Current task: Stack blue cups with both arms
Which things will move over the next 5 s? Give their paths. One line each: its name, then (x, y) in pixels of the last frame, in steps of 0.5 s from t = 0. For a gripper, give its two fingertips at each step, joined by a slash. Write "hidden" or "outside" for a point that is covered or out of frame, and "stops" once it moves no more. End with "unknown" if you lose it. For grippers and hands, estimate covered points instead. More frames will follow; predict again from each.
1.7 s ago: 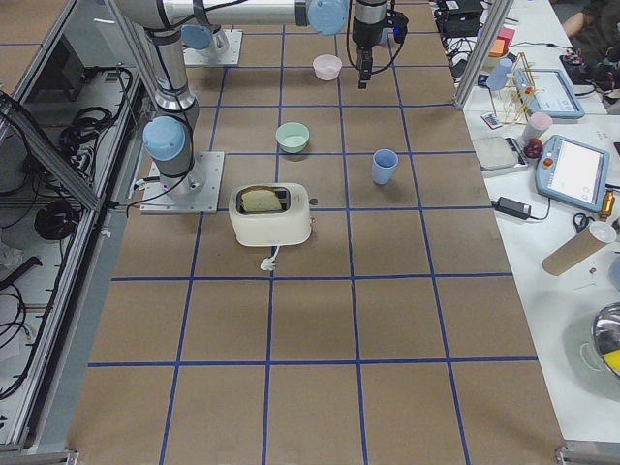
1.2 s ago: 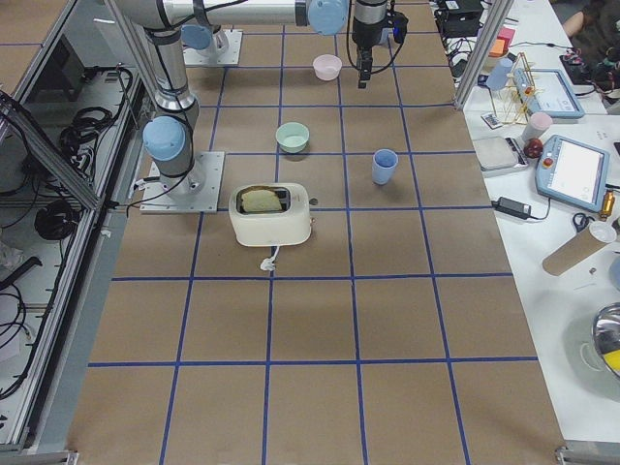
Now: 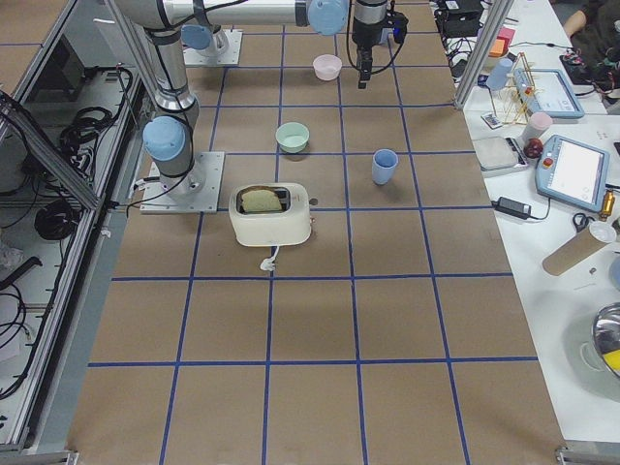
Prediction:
robot's left gripper: outside outside outside outside outside outside outside/(383, 12) (386, 6)/(388, 18) (385, 19)/(387, 28) (384, 26)/(384, 28) (384, 30)/(384, 31)

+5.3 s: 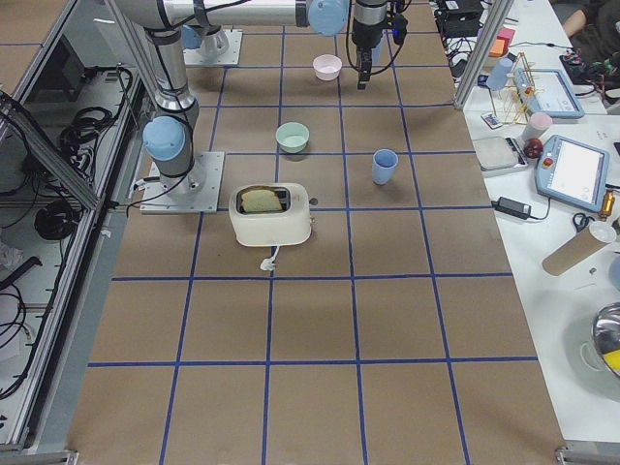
blue cup: hidden (350, 70) (334, 89) (331, 93) stops
robot's left gripper: (374, 45)/(374, 46) (348, 73)/(348, 74) (337, 88)/(337, 88) (337, 80)/(339, 88) (348, 29)/(353, 40) outside outside outside stops
robot's right gripper: (360, 69)/(361, 89) (360, 69)/(361, 89) (359, 69)/(361, 89) (359, 69)/(361, 89) (359, 72)/(360, 92) (377, 102)/(377, 123) (403, 141)/(403, 163) (405, 156)/(407, 178) (404, 159)/(405, 181) stops

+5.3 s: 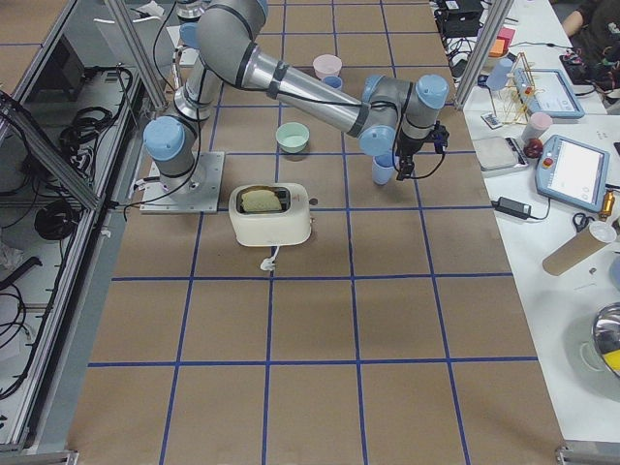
blue cup: (385, 167) (385, 167) (385, 165) (378, 146) (363, 106) (348, 70) (343, 69) (338, 69) (335, 70) (334, 75) (333, 79)
robot's right gripper: (398, 156)/(399, 179) (388, 159)/(389, 181) (385, 168)/(385, 178) (384, 154)/(384, 155) (367, 100)/(367, 101) (345, 68)/(345, 69) (337, 64)/(337, 65) (335, 67)/(334, 67) (334, 67)/(334, 68) (332, 69)/(332, 70) (336, 64)/(333, 73)

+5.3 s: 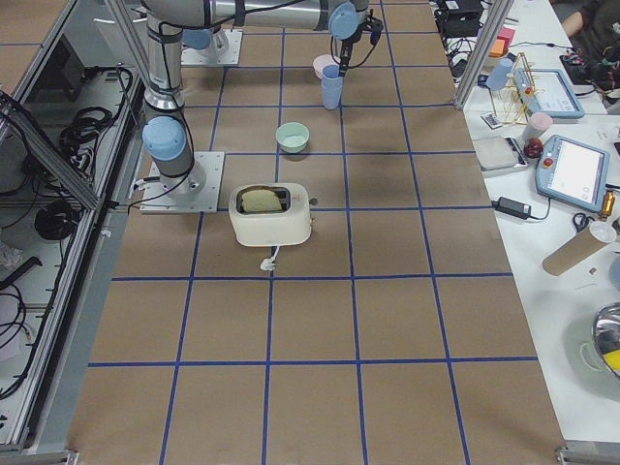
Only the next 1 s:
robot's right gripper: (345, 63)/(343, 76) (369, 74)/(367, 93) (352, 59)/(351, 80)

